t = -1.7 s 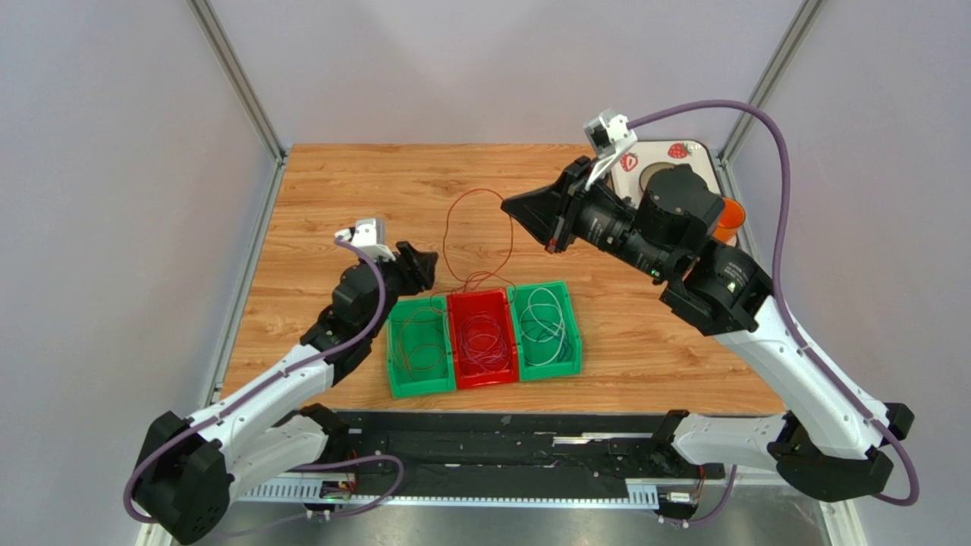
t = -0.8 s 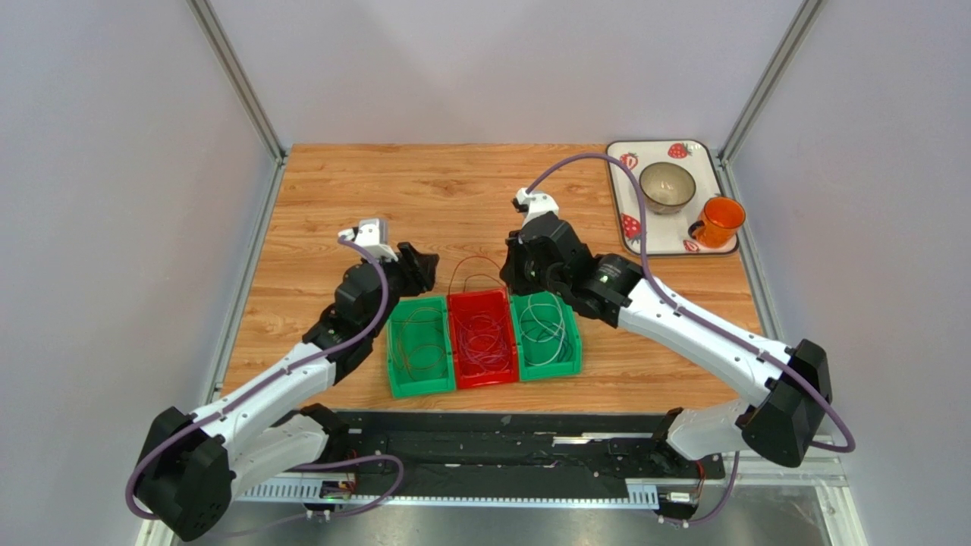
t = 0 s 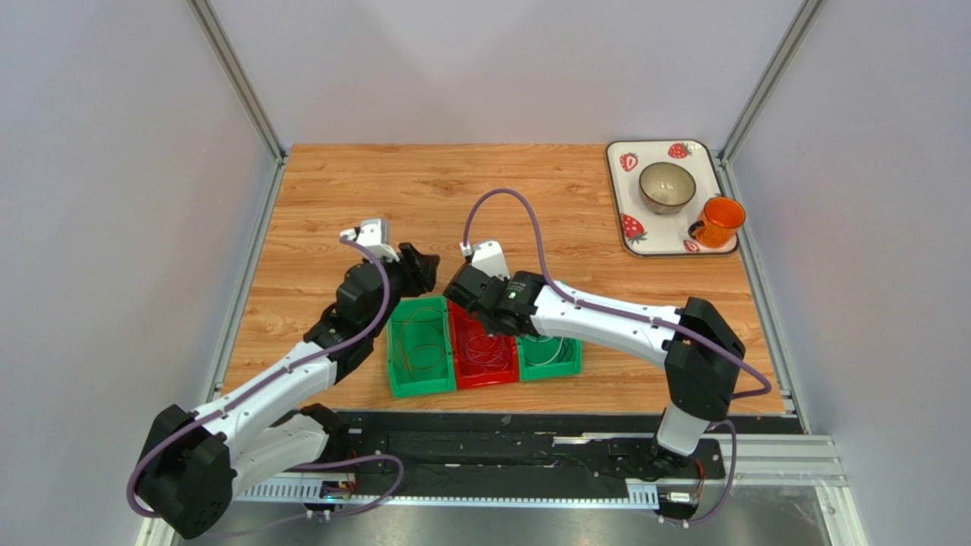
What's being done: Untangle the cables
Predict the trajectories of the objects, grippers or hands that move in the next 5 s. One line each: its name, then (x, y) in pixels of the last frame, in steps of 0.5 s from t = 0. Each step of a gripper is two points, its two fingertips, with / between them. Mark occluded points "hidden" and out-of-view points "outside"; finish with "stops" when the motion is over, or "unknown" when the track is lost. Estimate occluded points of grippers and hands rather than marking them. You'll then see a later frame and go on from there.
red cable: (484, 337) (484, 338) (483, 333) (482, 330) (482, 328) (482, 328) (482, 328) (482, 324) (481, 316) (481, 324) (482, 332)
robot's right gripper: (502, 317)/(502, 317) (492, 329)/(492, 329) (474, 314)/(490, 307) (496, 256)/(516, 248) (487, 264)/(502, 252) (479, 279)/(490, 269) (479, 282)/(489, 272) (485, 279)/(485, 279) (477, 241)/(477, 241) (480, 284)/(480, 284) (486, 304)/(486, 304)

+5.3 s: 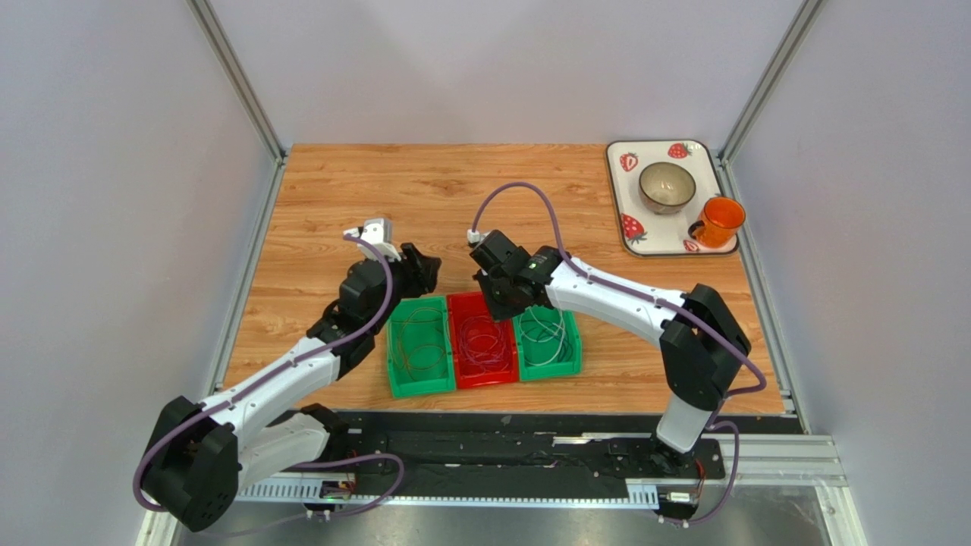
robot's left gripper: (418, 261)/(437, 259) (418, 261)/(438, 259) (419, 261)/(438, 259) (419, 261)/(438, 259) (418, 261)/(437, 259) (418, 260)/(437, 258) (401, 262)/(419, 257) stops
robot's right gripper: (495, 316)/(495, 316) (488, 319)/(488, 319) (483, 330)/(483, 330) (476, 318)/(485, 313) (477, 305)/(491, 298) (462, 327)/(462, 327) (440, 346)/(440, 346) (445, 348)/(445, 348) (453, 343)/(453, 343) (464, 335)/(464, 335) (487, 328)/(487, 328)

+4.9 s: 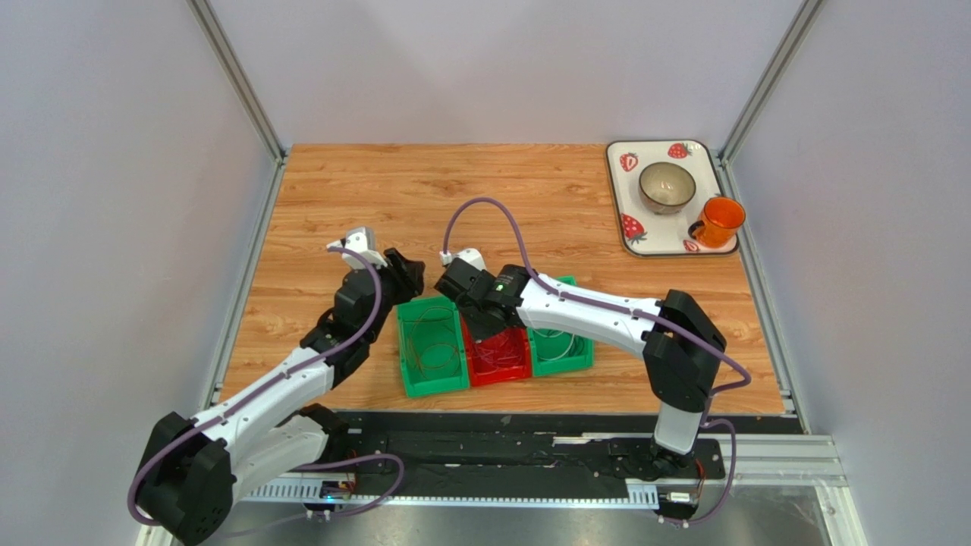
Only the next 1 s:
robot's right gripper: (484, 330)/(484, 330) (471, 316)/(502, 302) (518, 268)/(570, 260)

